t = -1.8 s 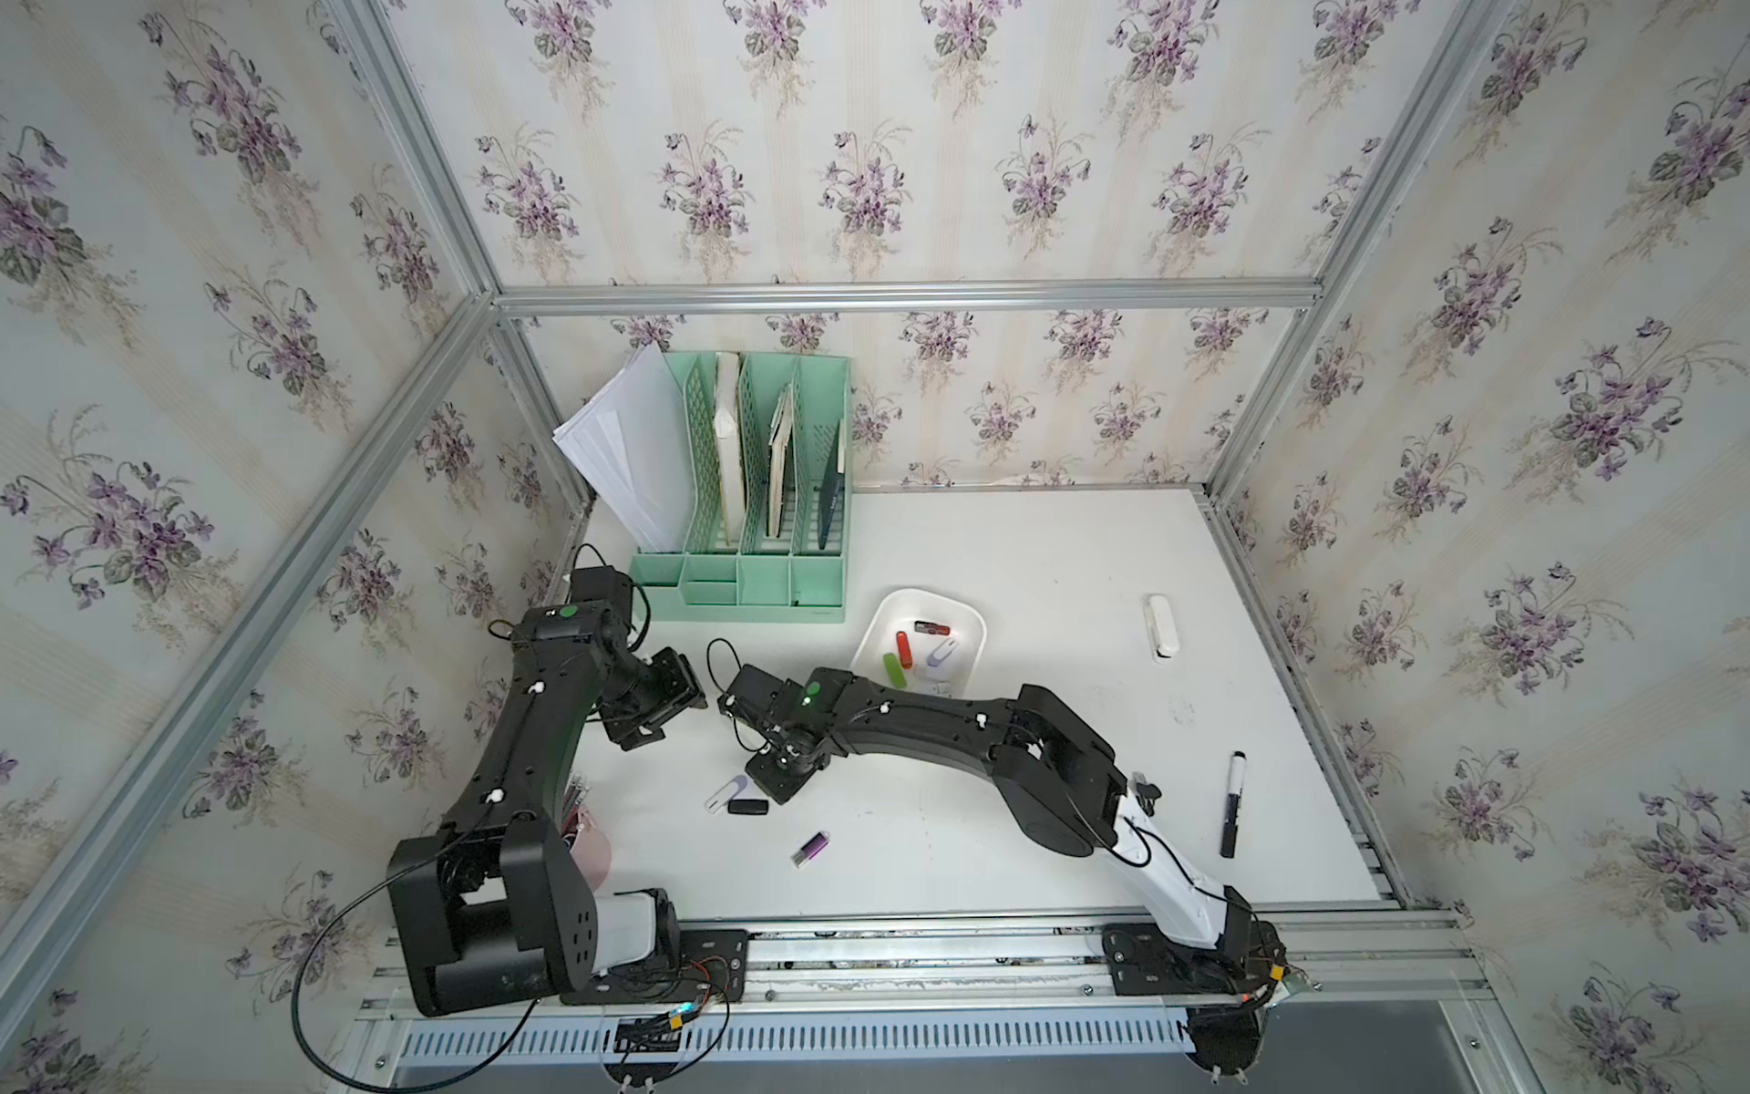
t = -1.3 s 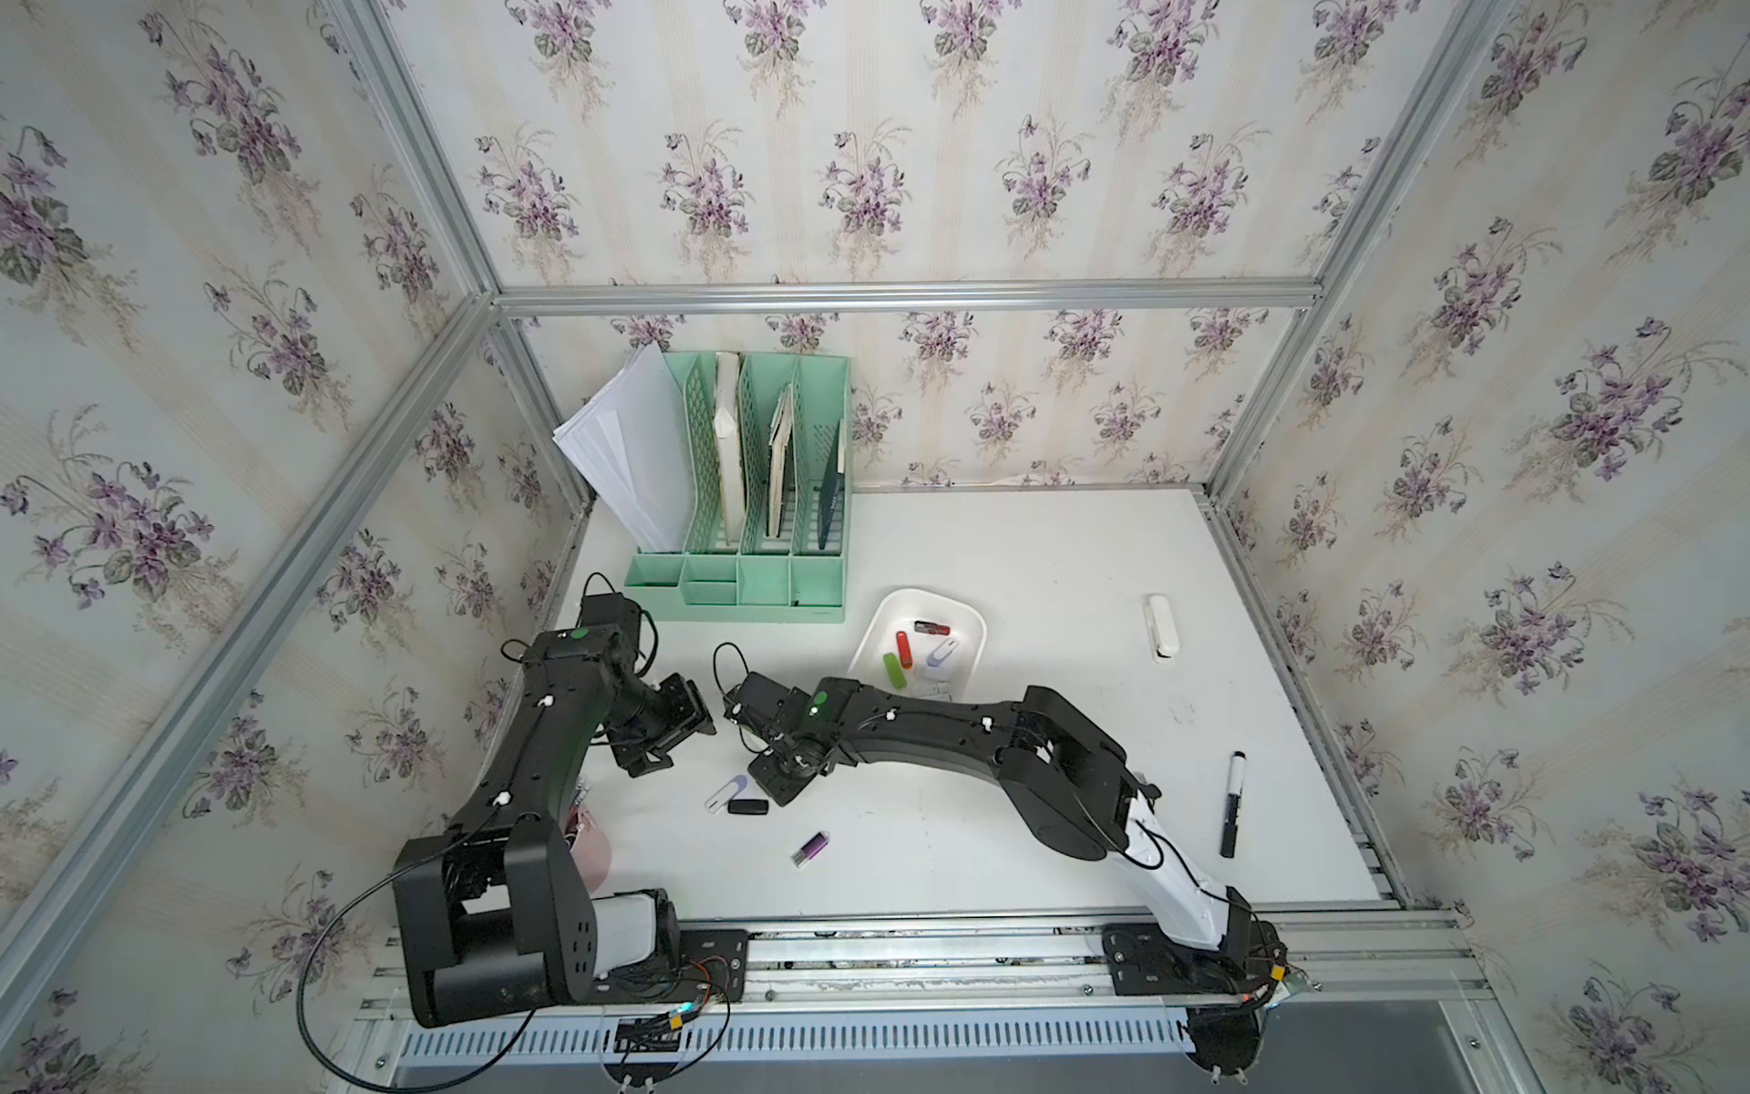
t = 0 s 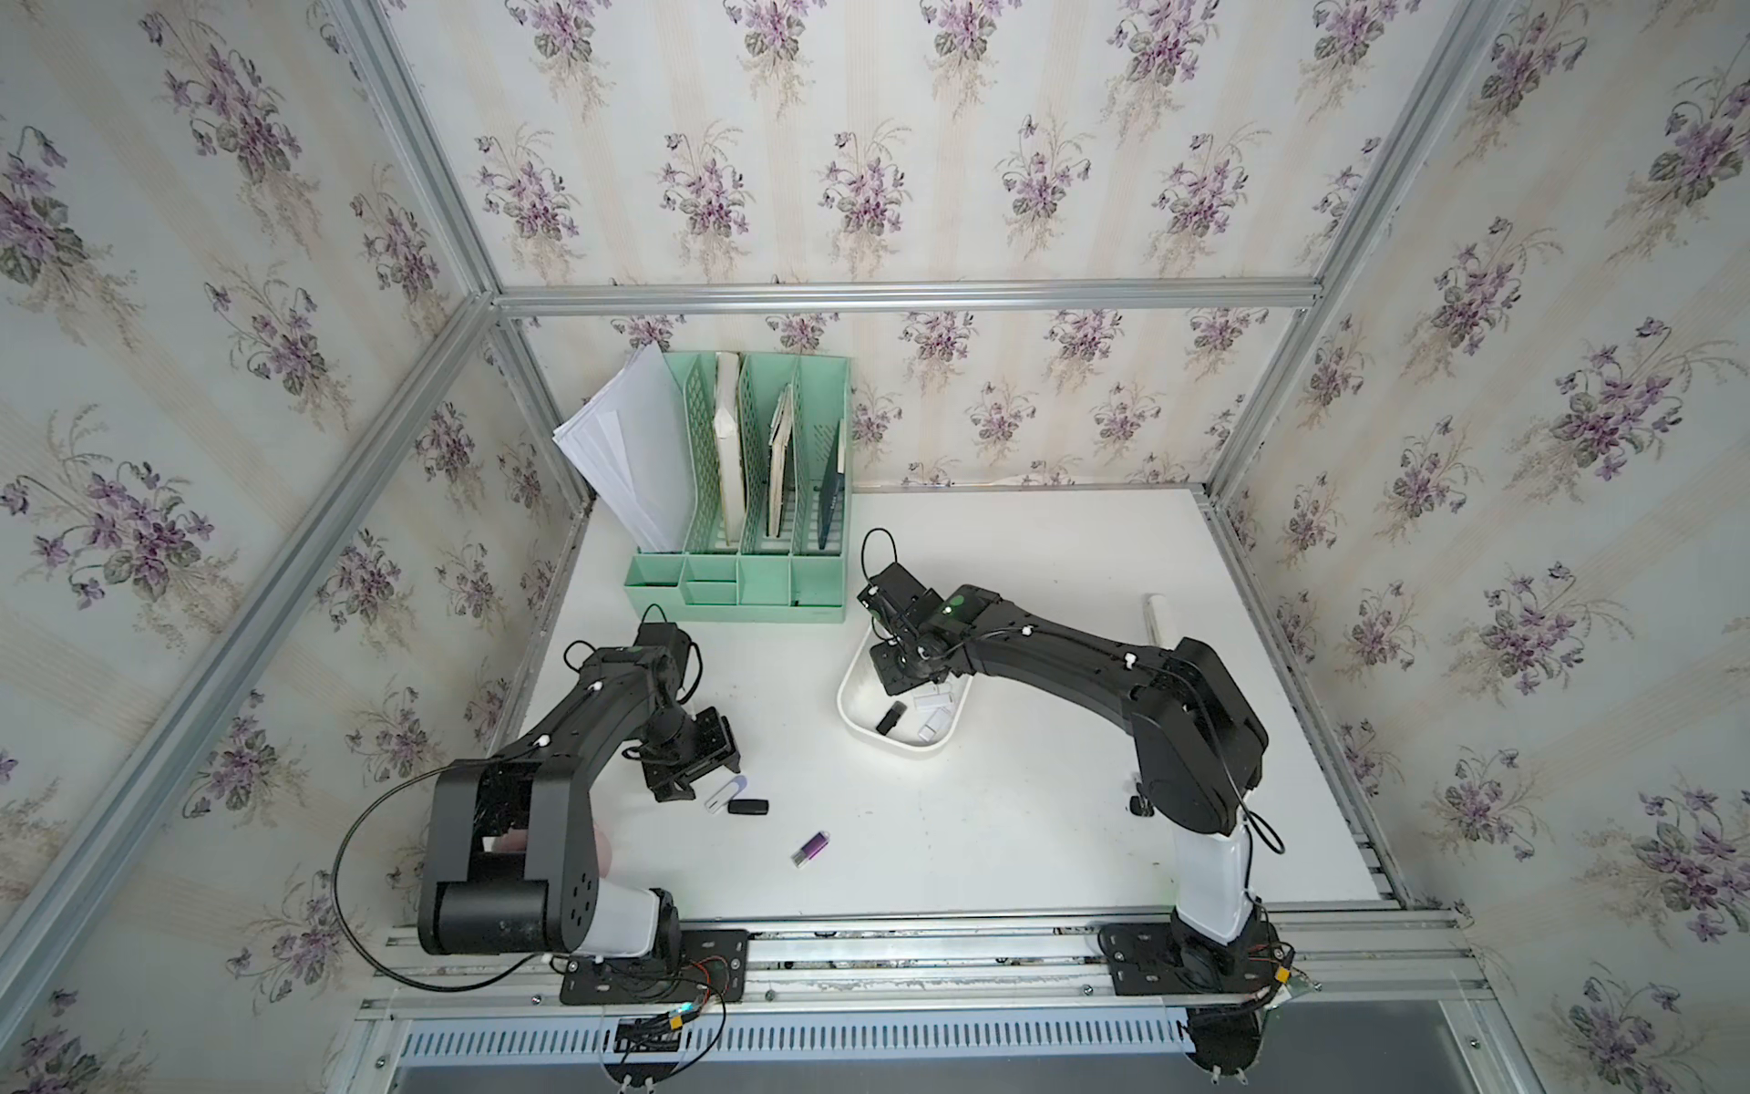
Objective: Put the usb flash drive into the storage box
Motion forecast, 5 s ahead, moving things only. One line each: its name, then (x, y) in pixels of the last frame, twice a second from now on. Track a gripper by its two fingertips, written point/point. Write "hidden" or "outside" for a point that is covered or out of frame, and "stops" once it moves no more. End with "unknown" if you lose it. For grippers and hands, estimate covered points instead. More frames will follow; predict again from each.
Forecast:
white storage box: (911, 673) (911, 673) (911, 673) (911, 673) (911, 673) (911, 673) (911, 673) (911, 673) (909, 676) (881, 715) (864, 738)
white and lilac usb flash drive: (727, 790) (727, 790) (727, 790) (727, 790) (726, 792) (726, 793) (724, 783) (731, 739) (747, 689) (766, 689) (808, 712)
small purple usb flash drive: hidden hidden hidden hidden hidden (883, 684) (883, 684) (883, 684) (882, 684) (861, 712) (848, 730)
robot's left gripper: (695, 795)/(737, 770) (696, 794)/(738, 771) (700, 796)/(743, 775) (710, 805)/(755, 786) (708, 803)/(741, 790) (714, 805)/(738, 797) (720, 800)/(733, 796) (726, 725)/(739, 722) (750, 696)/(763, 693) (762, 692)/(776, 690) (808, 716)/(822, 716)
robot's right gripper: (893, 671)/(903, 667) (876, 681)/(886, 676) (874, 686)/(892, 679) (882, 687)/(902, 679) (887, 682)/(906, 674) (894, 682)/(913, 675) (910, 676)/(930, 669) (974, 601)/(999, 600) (973, 578)/(997, 579) (938, 671)/(960, 667) (962, 671)/(986, 670)

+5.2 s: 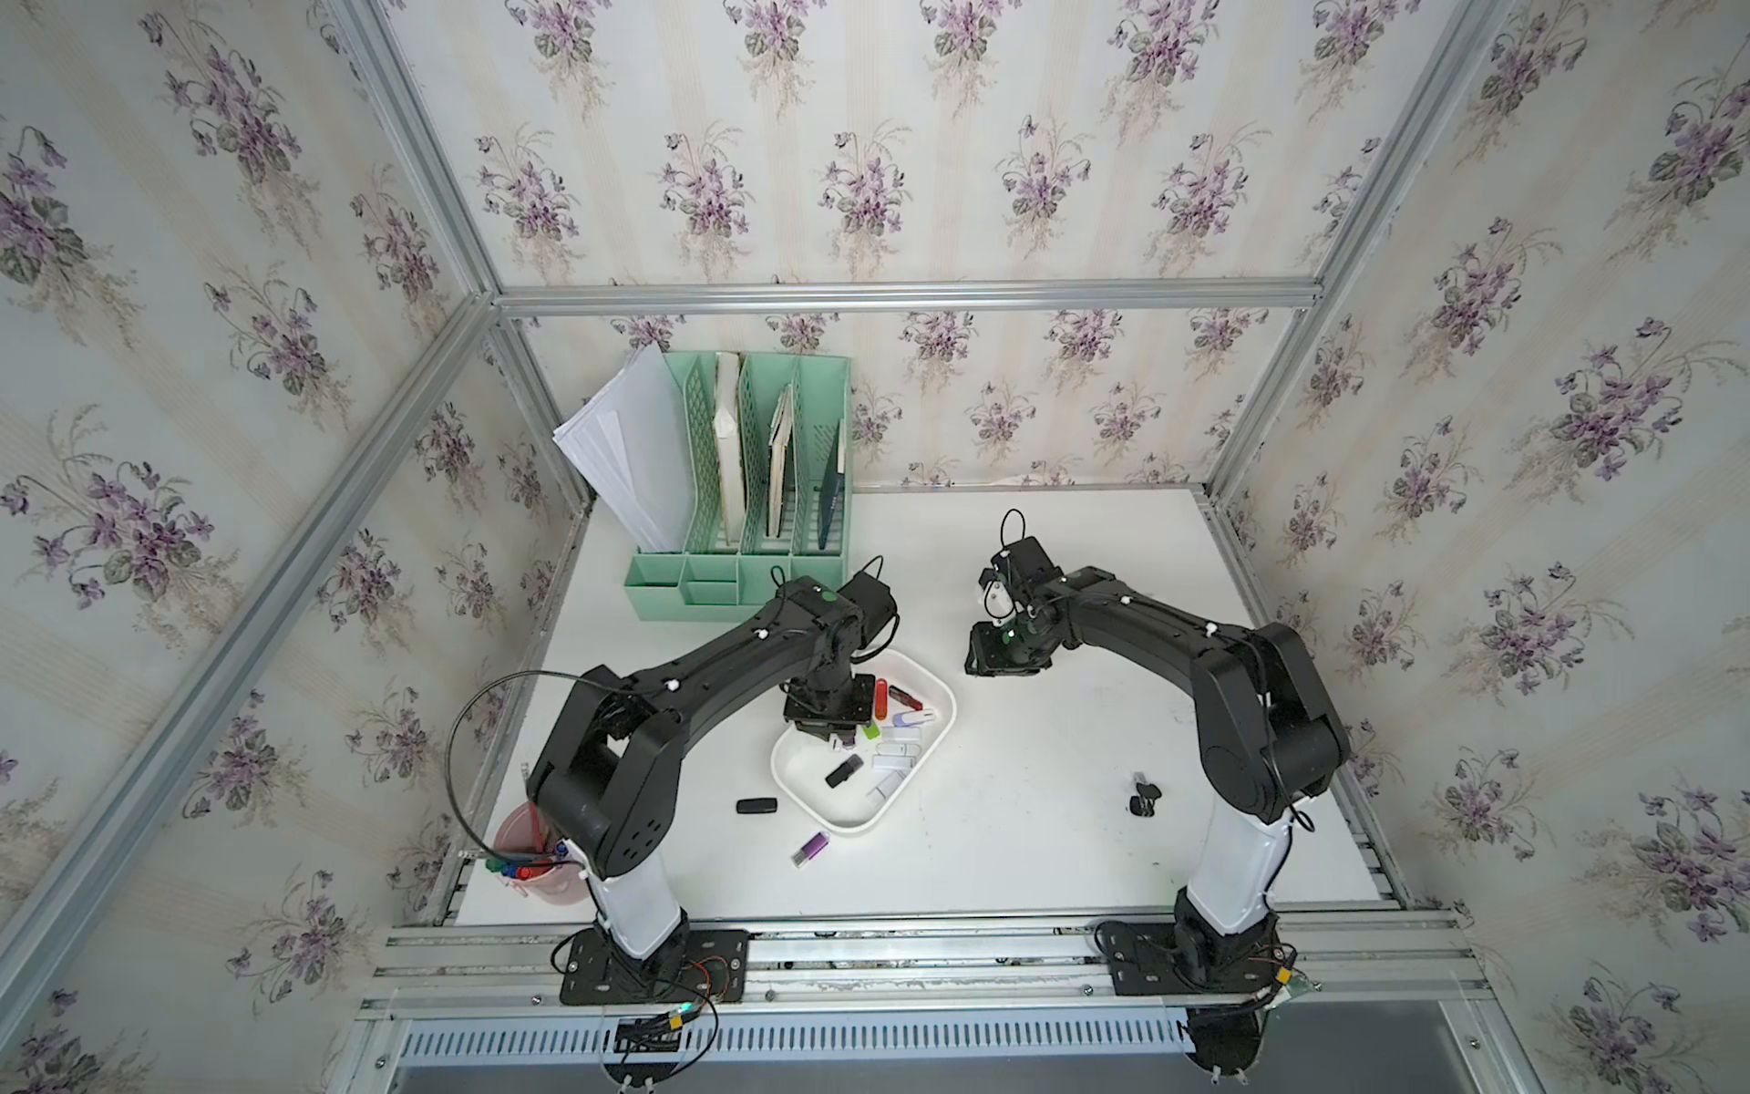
robot's left gripper: (830, 735)/(844, 736) (823, 746)/(837, 750) (819, 751)/(840, 758) (763, 754)/(802, 760) (706, 820)/(760, 819) (738, 805)/(791, 804) (731, 814)/(789, 809) (735, 831)/(793, 814) (739, 810)/(795, 791) (733, 815)/(780, 802) (726, 817)/(774, 805)

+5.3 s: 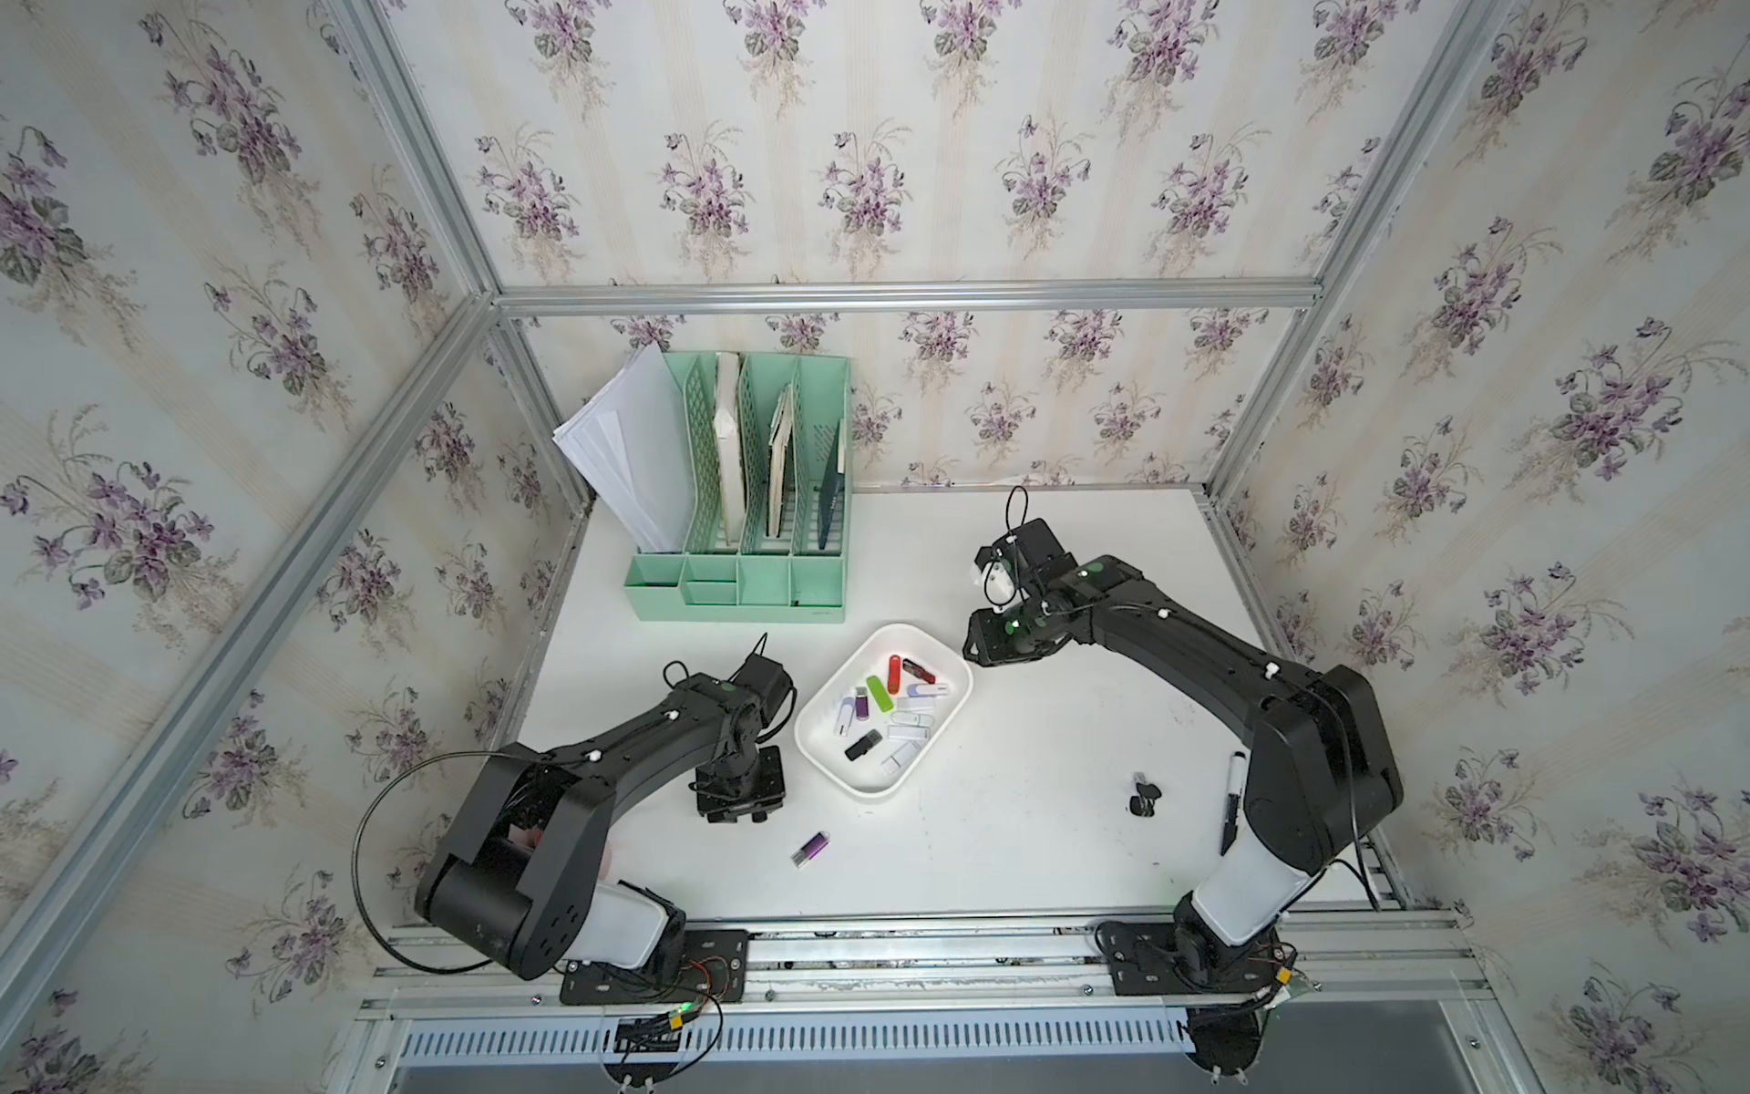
black usb flash drive: (752, 807) (750, 807) (743, 780) (756, 763) (776, 755) (776, 755) (776, 755) (776, 755) (776, 755) (776, 755) hidden
robot's left gripper: (736, 819)/(768, 812) (747, 817)/(765, 813) (743, 797)/(761, 794) (760, 720)/(781, 718) (778, 716)/(804, 715) (766, 737)/(789, 735) (770, 775)/(778, 774) (803, 743)/(811, 742) (818, 693)/(824, 693) (791, 731)/(795, 731) (815, 802)/(819, 801)
robot's right gripper: (965, 654)/(988, 651) (966, 654)/(988, 652) (966, 654)/(988, 652) (976, 663)/(999, 662) (968, 672)/(991, 670) (974, 628)/(997, 627) (956, 618)/(979, 615) (961, 647)/(983, 645) (972, 635)/(988, 632) (920, 683)/(922, 682) (932, 698)/(934, 698)

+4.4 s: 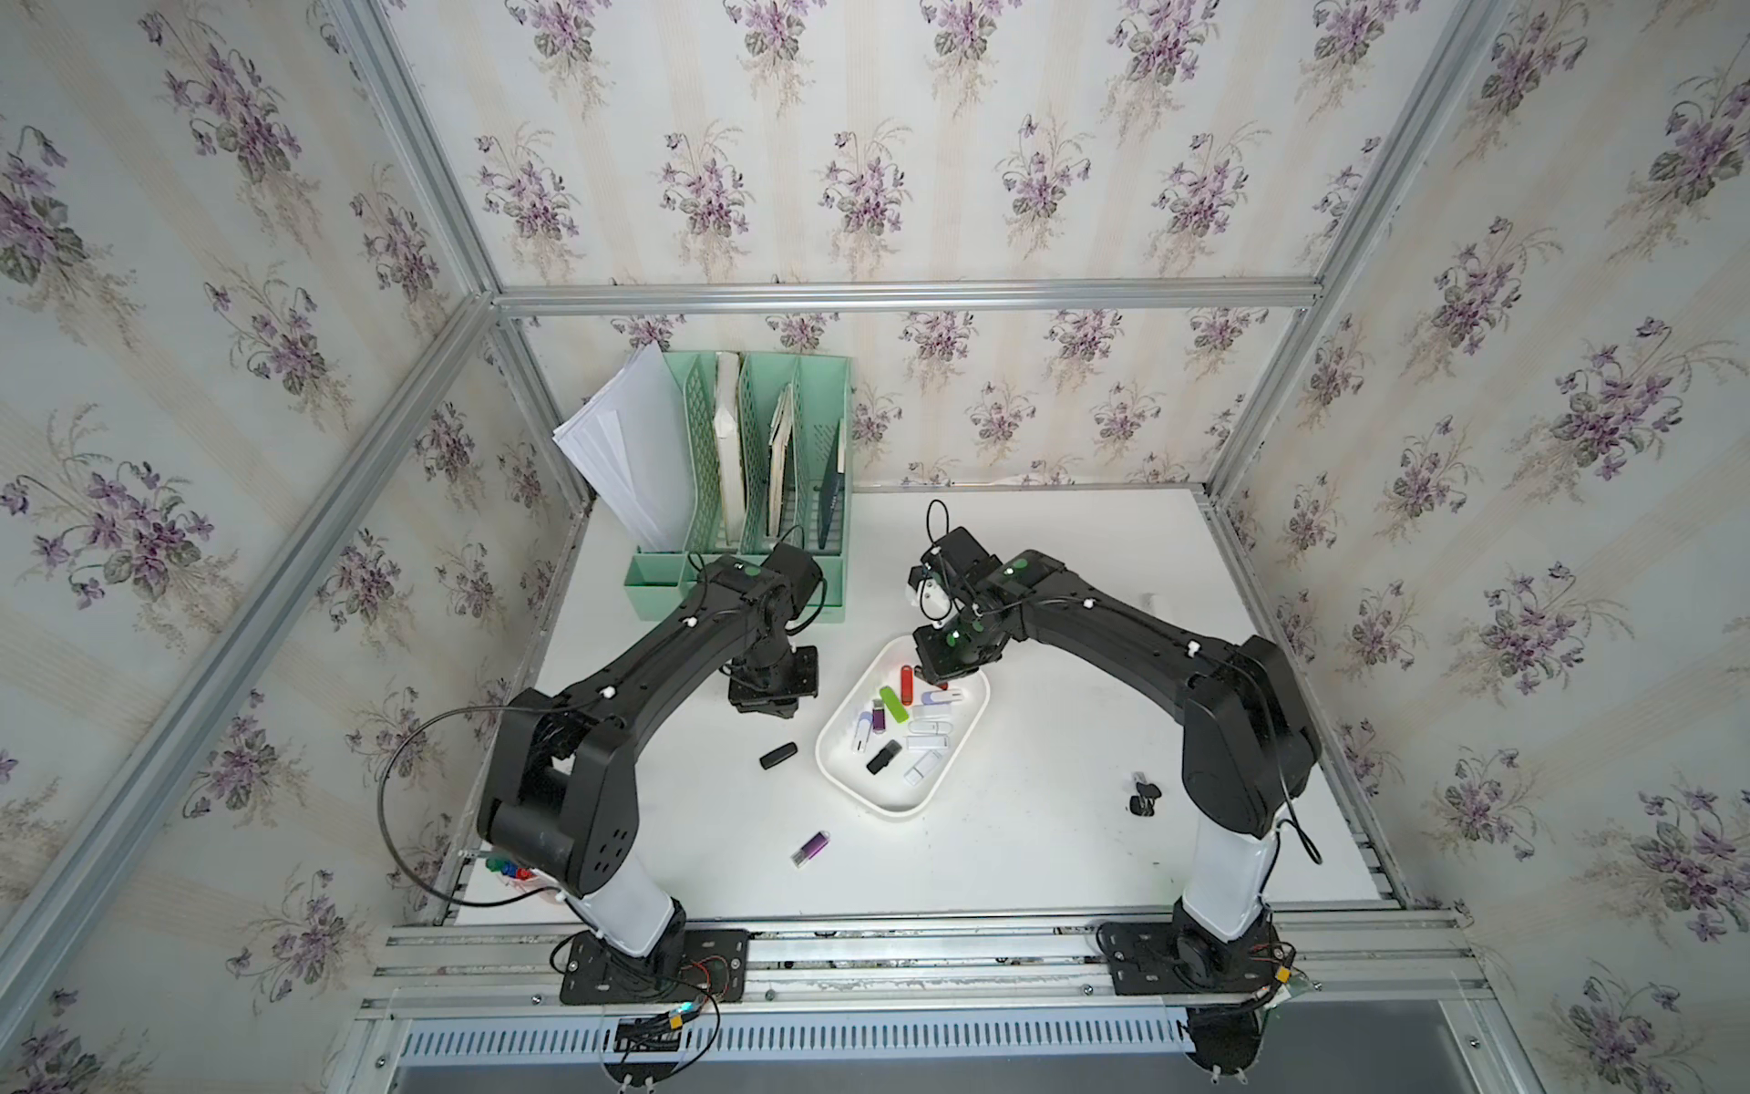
white storage box: (902, 725) (902, 725) (908, 717) (924, 695) (937, 681) (941, 686) (919, 703) (911, 695) stops
white and lilac usb flash drive: (861, 728) (861, 728) (867, 719) (886, 694) (902, 676) hidden hidden (883, 677) stops
small purple usb flash drive: (878, 717) (878, 717) (883, 708) (903, 685) (922, 670) hidden hidden (903, 679) stops
robot's left gripper: (789, 714)/(792, 713) (811, 795)/(815, 794) (831, 788)/(837, 787) (843, 739)/(848, 738) (857, 697)/(862, 696) (811, 689)/(816, 688) (765, 746)/(770, 744) (745, 769)/(775, 762) (761, 749)/(805, 753) (759, 746)/(798, 758) (768, 758)/(792, 762)
robot's right gripper: (925, 674)/(927, 674) (930, 696)/(932, 696) (942, 711)/(944, 711) (951, 725)/(953, 725) (931, 739)/(933, 738) (892, 749)/(894, 748) (831, 704)/(833, 703) (877, 656)/(879, 656) (902, 632)/(905, 631) (921, 617)/(923, 616) (928, 615)/(930, 614)

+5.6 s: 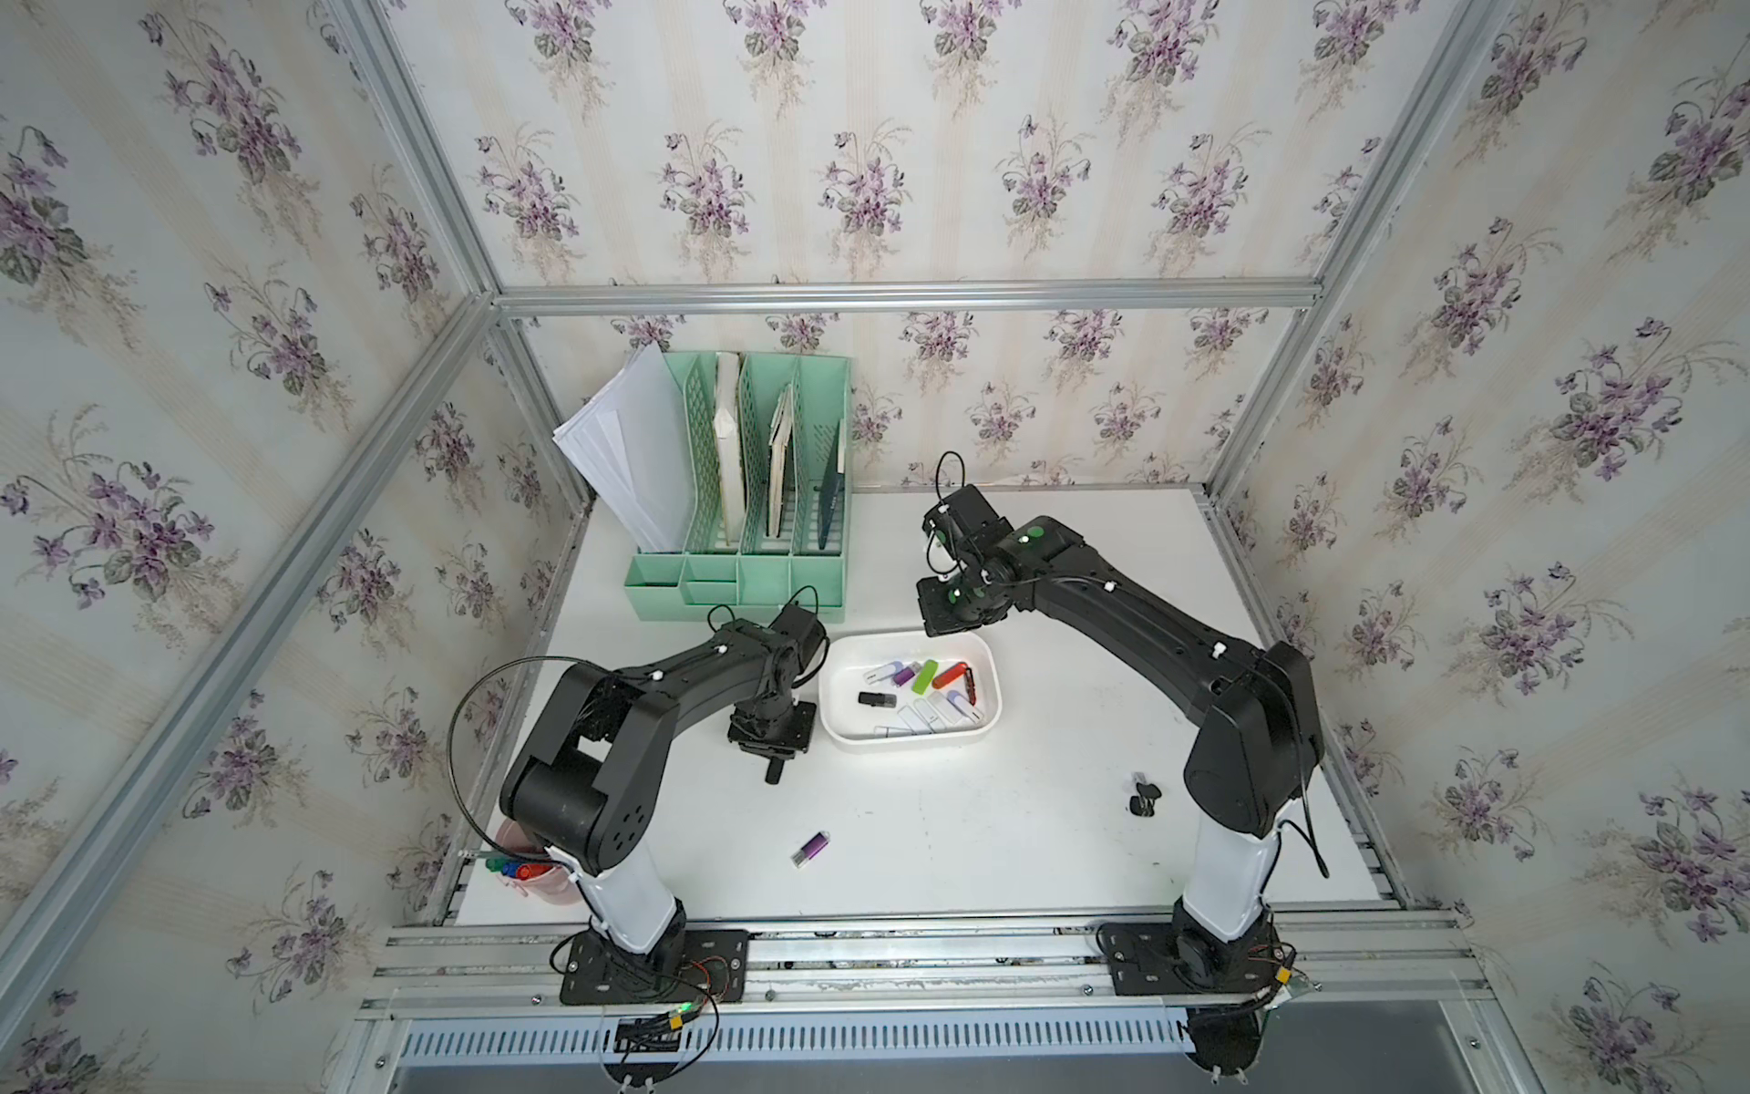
black usb flash drive: (774, 766) (763, 763) (785, 710) (808, 656) (812, 645) (812, 645) (812, 645) (812, 645) (812, 645) (806, 648) hidden
robot's left gripper: (771, 760)/(784, 763) (760, 750)/(774, 752) (776, 656)/(794, 657) (849, 641)/(872, 643) (781, 644)/(824, 639) (793, 624)/(832, 623) (787, 646)/(825, 647) (796, 649)/(833, 654) (806, 650)/(823, 653) (800, 655)/(813, 657) (802, 623)/(817, 625)
robot's right gripper: (931, 620)/(933, 619) (932, 621)/(934, 621) (942, 616)/(944, 615) (1014, 606)/(1016, 606) (1011, 610)/(1013, 610) (1015, 620)/(1017, 620) (1013, 625)/(1015, 625) (1013, 628)/(1015, 628) (1013, 628)/(1015, 628) (1023, 635)/(1025, 635) (1041, 678)/(1043, 678)

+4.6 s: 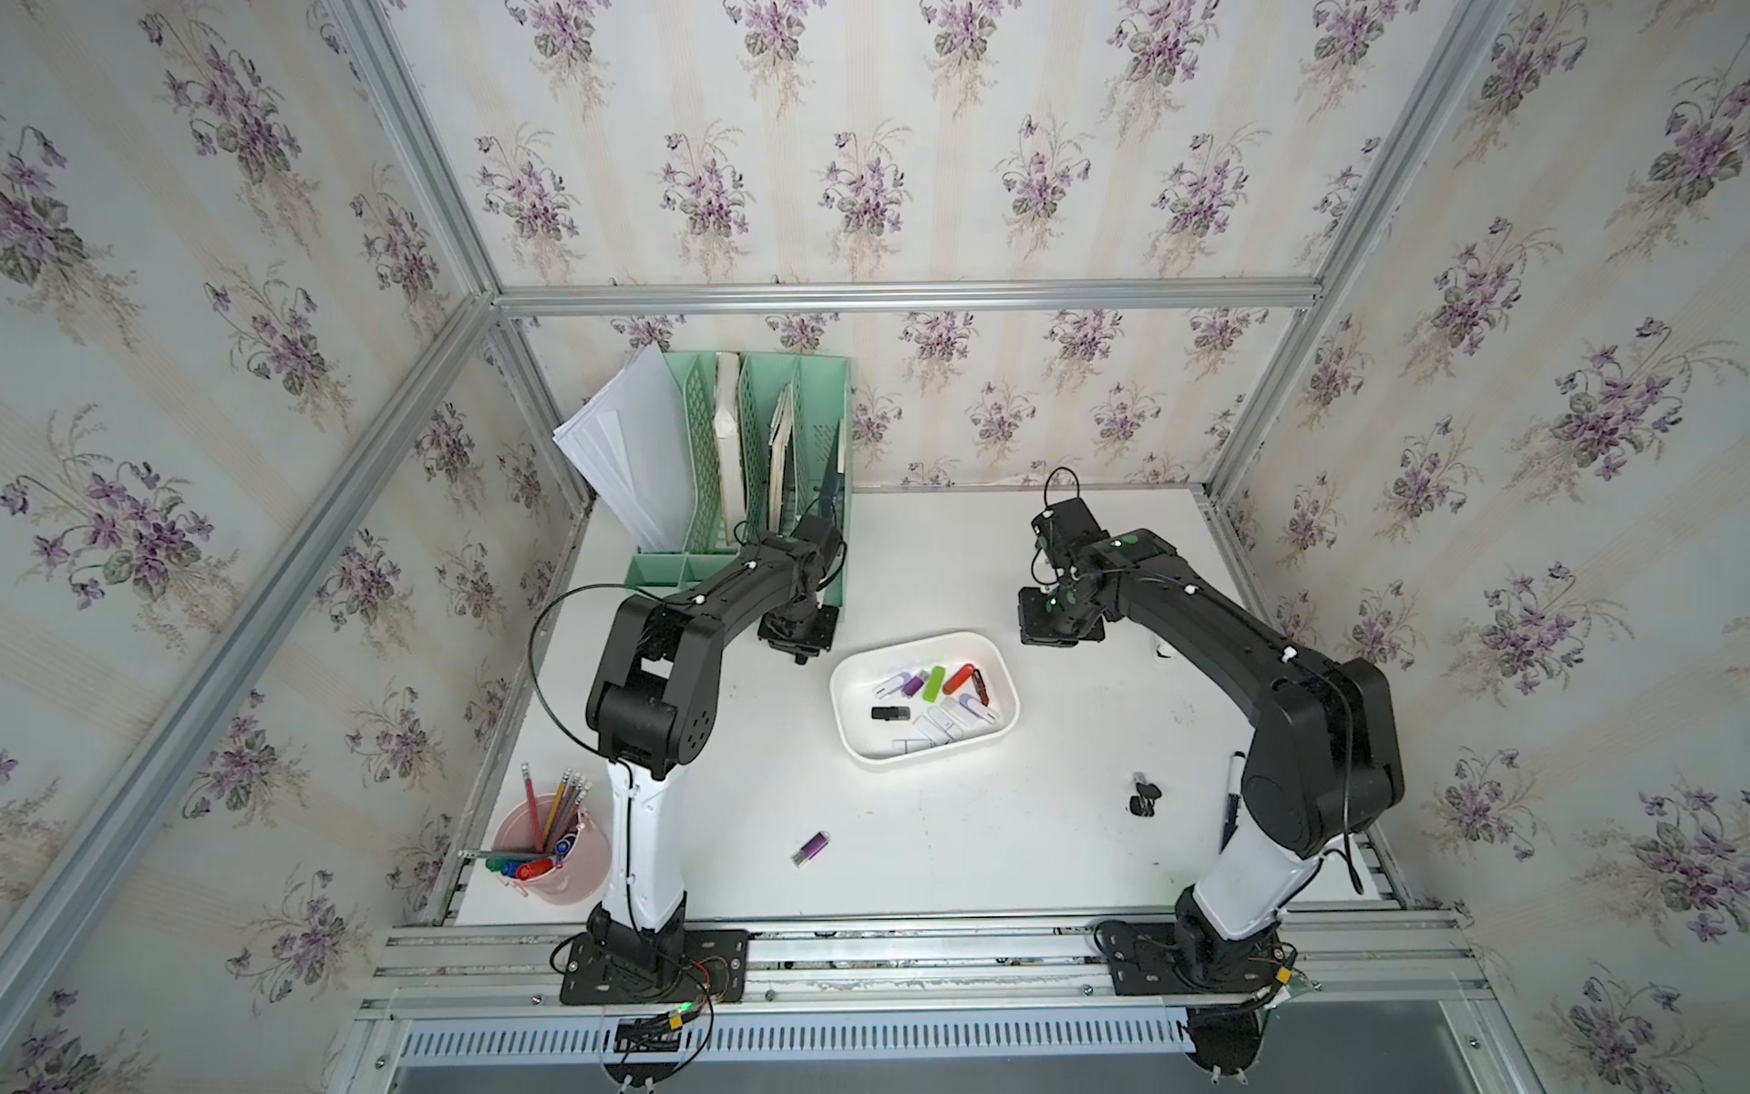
white storage box: (924, 697) (914, 697) (902, 697) (891, 697) stops
white and lilac usb flash drive: (891, 681) (885, 681) (876, 681) (867, 681) (867, 681) (867, 681) (867, 681) (867, 681) (854, 687) stops
black usb flash drive: (804, 648) hidden hidden (872, 700) (872, 700) (872, 700) (872, 700) (872, 700) (862, 708) stops
small purple usb flash drive: (913, 684) (906, 684) (898, 684) (889, 684) (889, 684) (889, 684) (889, 684) (889, 684) (876, 688) stops
robot's left gripper: (798, 650)/(812, 653) (808, 616)/(824, 618) (804, 640)/(822, 644) (810, 670)/(843, 677) (752, 735)/(805, 737) (760, 813)/(815, 818) (770, 840)/(821, 856) (786, 832)/(825, 847) (791, 836)/(827, 851) (786, 816)/(830, 832) (746, 810)/(800, 822)
robot's right gripper: (1033, 637)/(1035, 637) (1031, 684)/(1033, 685) (986, 705)/(988, 705) (1009, 686)/(1011, 686) (910, 774)/(932, 767) (942, 762)/(970, 760) (977, 718)/(1006, 719) (986, 720)/(1015, 720) (987, 719)/(1016, 720) (976, 734)/(1001, 733) (890, 798)/(915, 791)

